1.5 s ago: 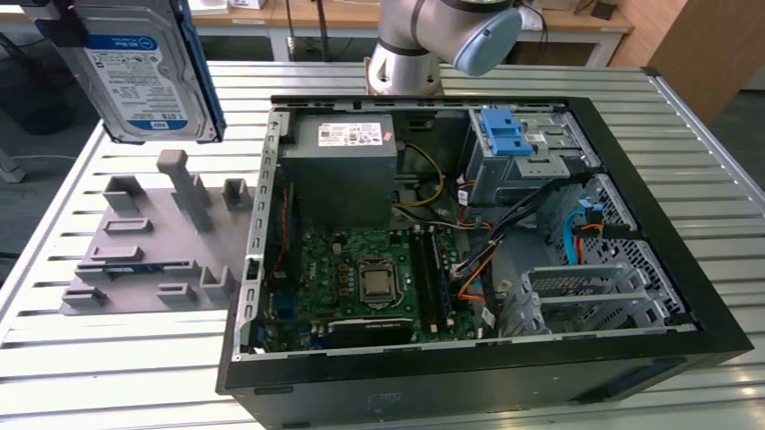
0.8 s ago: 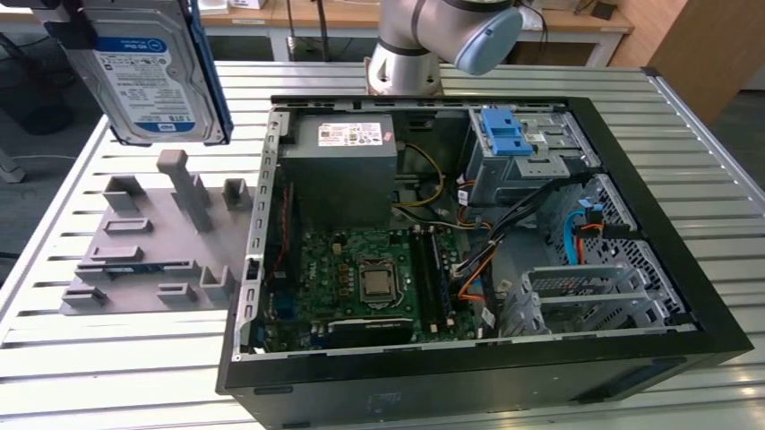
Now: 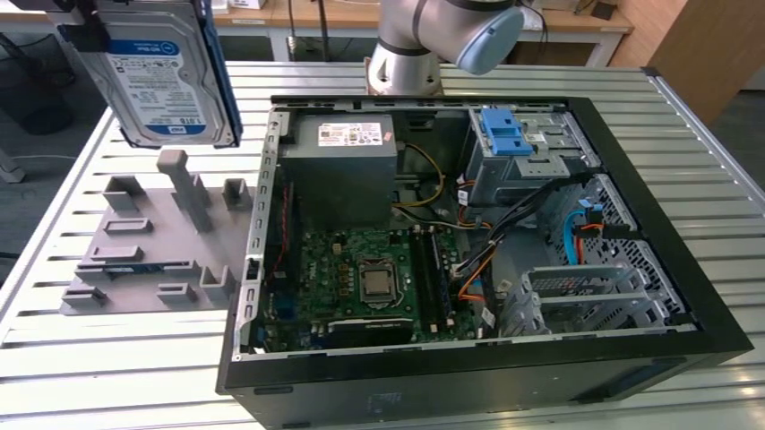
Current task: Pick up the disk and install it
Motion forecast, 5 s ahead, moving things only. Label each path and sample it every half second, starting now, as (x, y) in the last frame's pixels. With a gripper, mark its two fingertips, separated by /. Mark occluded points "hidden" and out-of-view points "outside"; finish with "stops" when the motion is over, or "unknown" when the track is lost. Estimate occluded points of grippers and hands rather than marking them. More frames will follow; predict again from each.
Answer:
hard disk in blue caddy: (160, 74) (169, 75) (178, 76) (189, 77) (200, 78) (207, 79) (211, 79) (212, 79) (213, 79) (219, 79) (225, 80)
gripper: (110, 34)/(98, 52) (121, 35)/(109, 53) (131, 36)/(120, 54) (140, 37)/(130, 55) (150, 38)/(141, 56) (160, 39)/(151, 57) (167, 39)/(158, 57) (167, 39)/(158, 57) (169, 39)/(160, 57) (174, 40)/(166, 58) (181, 40)/(173, 58)

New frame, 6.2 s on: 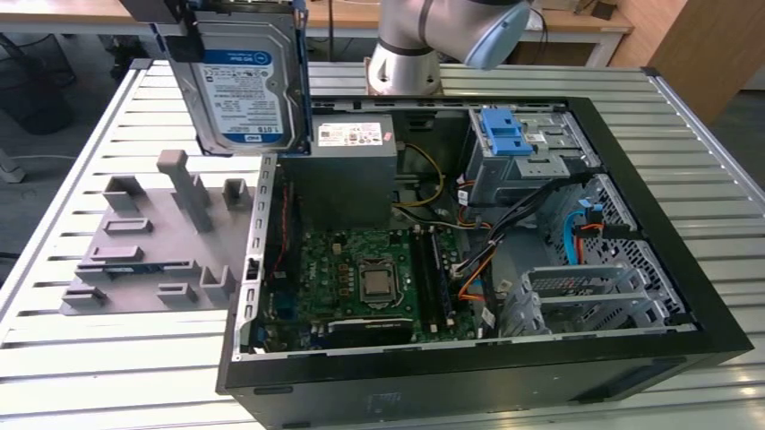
hard disk in blue caddy: (240, 81) (250, 82) (255, 82) (255, 82) (255, 82) (255, 82) (256, 82) (261, 83) (268, 83) (274, 83) (285, 84)
gripper: (200, 43)/(192, 61) (209, 44)/(202, 63) (213, 45)/(206, 63) (213, 45)/(207, 63) (213, 45)/(207, 63) (213, 45)/(207, 63) (214, 45)/(208, 63) (214, 45)/(208, 63) (215, 45)/(209, 64) (224, 46)/(219, 65) (243, 47)/(238, 66)

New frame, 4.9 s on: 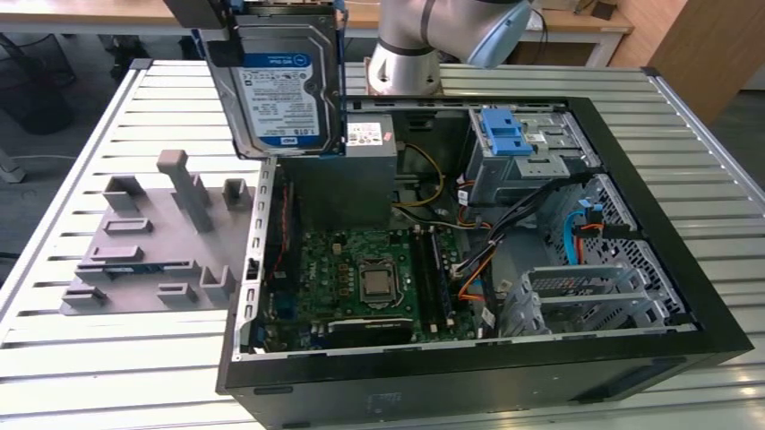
hard disk in blue caddy: (280, 84) (302, 84) (318, 85) (335, 85) (350, 85) (369, 85) (384, 85) (398, 85) (402, 87) (405, 90) (406, 96)
gripper: (239, 47)/(234, 66) (257, 48)/(253, 66) (275, 48)/(271, 67) (291, 49)/(289, 67) (309, 49)/(307, 67) (327, 49)/(327, 67) (343, 49)/(344, 68) (356, 49)/(357, 68) (363, 50)/(364, 68) (364, 54)/(365, 72) (366, 59)/(367, 78)

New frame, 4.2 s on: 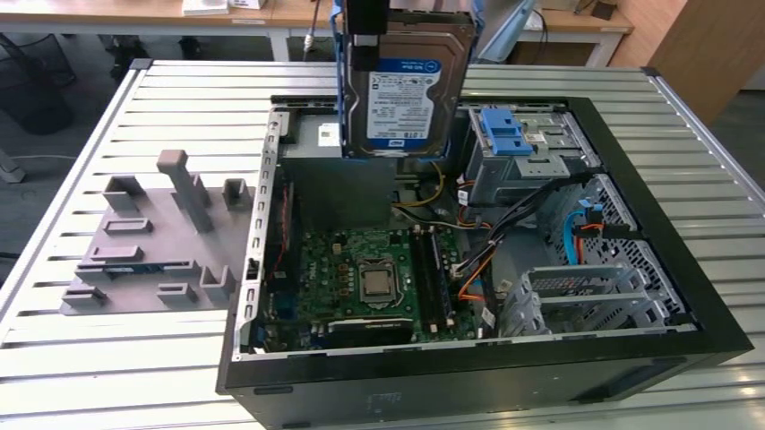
hard disk in blue caddy: (404, 87) (405, 92) (410, 96) (421, 97) (427, 97) (431, 97) (432, 97) (433, 98) (434, 103) (435, 109) (437, 115)
gripper: (364, 51)/(365, 69) (364, 56)/(365, 75) (369, 59)/(369, 78) (380, 59)/(381, 78) (389, 60)/(390, 79) (390, 60)/(392, 79) (390, 60)/(392, 79) (391, 60)/(393, 79) (391, 65)/(393, 84) (392, 70)/(394, 90) (393, 76)/(395, 97)

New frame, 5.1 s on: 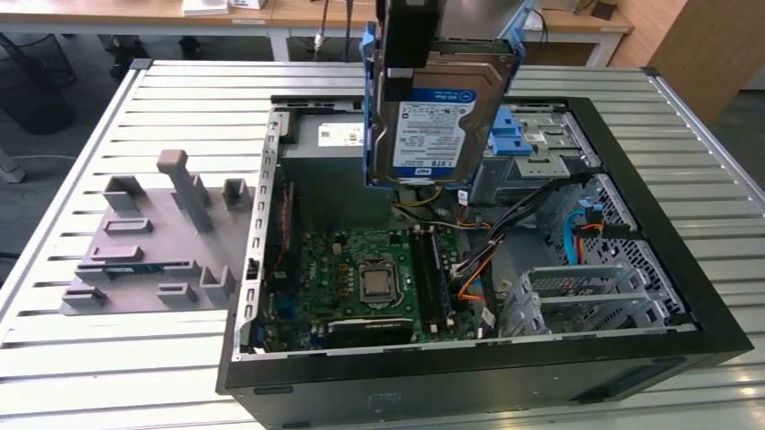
hard disk in blue caddy: (438, 116) (439, 121) (441, 127) (443, 135) (448, 141) (455, 145) (462, 149) (467, 151) (471, 156) (473, 164) (476, 173)
gripper: (393, 77)/(395, 98) (394, 82)/(396, 104) (395, 88)/(397, 110) (396, 95)/(398, 118) (397, 104)/(400, 128) (402, 108)/(404, 133) (412, 110)/(415, 135) (418, 111)/(422, 136) (421, 116)/(425, 141) (423, 125)/(427, 151) (424, 133)/(429, 161)

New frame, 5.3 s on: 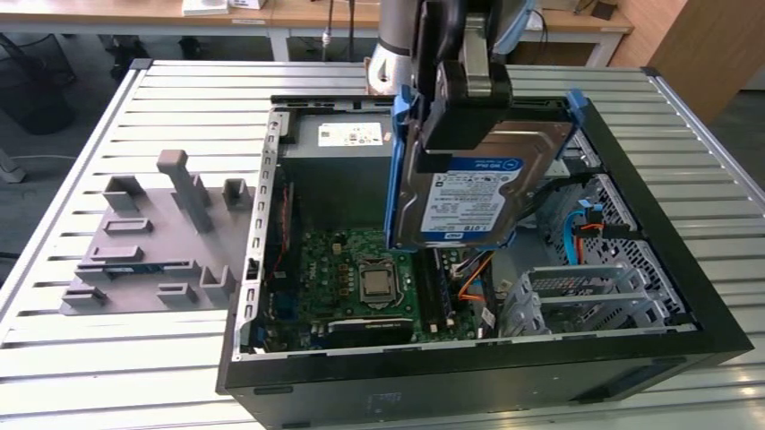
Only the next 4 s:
hard disk in blue caddy: (477, 178) (489, 180) (501, 182) (513, 184) (525, 187) (536, 190) (546, 193) (557, 197) (571, 198)
gripper: (425, 138)/(430, 166) (432, 142)/(437, 171) (452, 142)/(458, 171) (472, 143)/(479, 171) (479, 146)/(486, 174) (483, 155)/(491, 184) (489, 159)/(498, 189) (509, 160)/(518, 189) (524, 160)/(535, 190)

